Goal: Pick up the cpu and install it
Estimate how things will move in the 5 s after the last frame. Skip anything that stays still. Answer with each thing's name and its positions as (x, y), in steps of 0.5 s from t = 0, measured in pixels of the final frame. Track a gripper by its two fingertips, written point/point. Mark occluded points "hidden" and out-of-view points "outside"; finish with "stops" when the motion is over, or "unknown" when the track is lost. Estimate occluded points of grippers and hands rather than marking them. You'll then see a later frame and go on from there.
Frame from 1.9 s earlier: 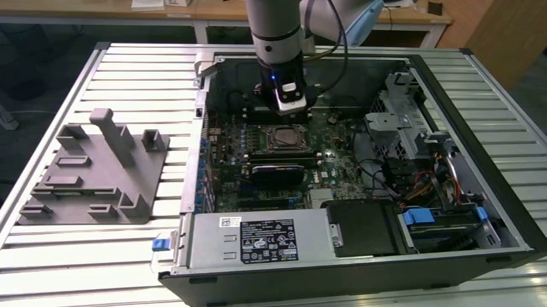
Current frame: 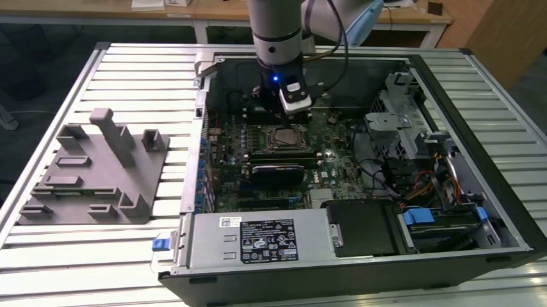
gripper: (286, 124)/(286, 124) (286, 125)/(286, 125) (286, 128)/(286, 128) (286, 130)/(286, 130) stops

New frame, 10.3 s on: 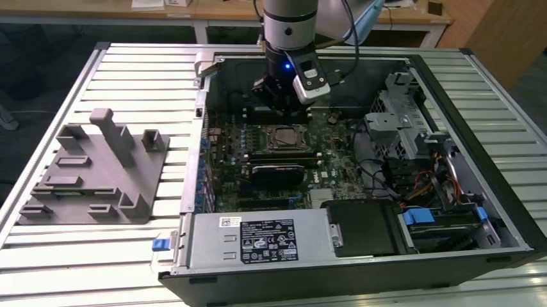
gripper: (287, 122)/(287, 122) (287, 123)/(287, 123) (287, 126)/(287, 126) (288, 129)/(288, 129) (288, 131)/(288, 131) (288, 132)/(288, 132) (288, 133)/(288, 133) (288, 133)/(288, 133) (288, 136)/(288, 136) stops

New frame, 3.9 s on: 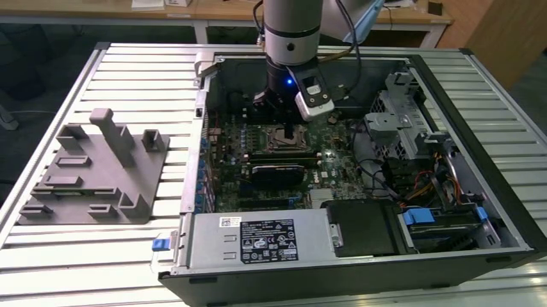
gripper: (288, 135)/(288, 135) (288, 138)/(288, 138) (288, 138)/(287, 138) (286, 140)/(286, 140) (284, 143)/(283, 143) (281, 144)/(281, 144) (280, 145)/(280, 145) (278, 145)/(278, 145) (276, 147)/(275, 147) stops

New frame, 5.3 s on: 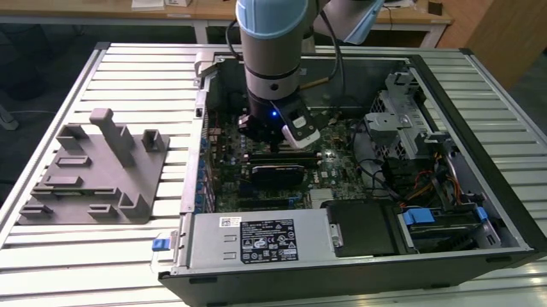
gripper: (273, 149)/(273, 149) (273, 150)/(273, 150) (273, 149)/(272, 149) (272, 150)/(271, 150) (270, 151)/(270, 151) (268, 151)/(268, 151) (267, 149)/(267, 149) (267, 147)/(267, 147) (267, 146)/(267, 146) (267, 144)/(267, 144) (267, 137)/(267, 137)

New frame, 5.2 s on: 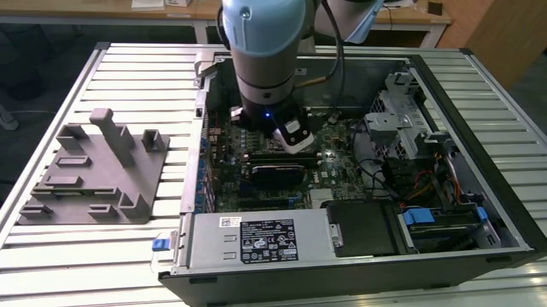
gripper: (268, 134)/(267, 134) (269, 130)/(269, 130) (274, 131)/(273, 131) (279, 135)/(279, 135) (283, 137)/(282, 137) (283, 139)/(282, 139) (282, 140)/(282, 140) (281, 141)/(281, 141) (276, 142)/(276, 142) stops

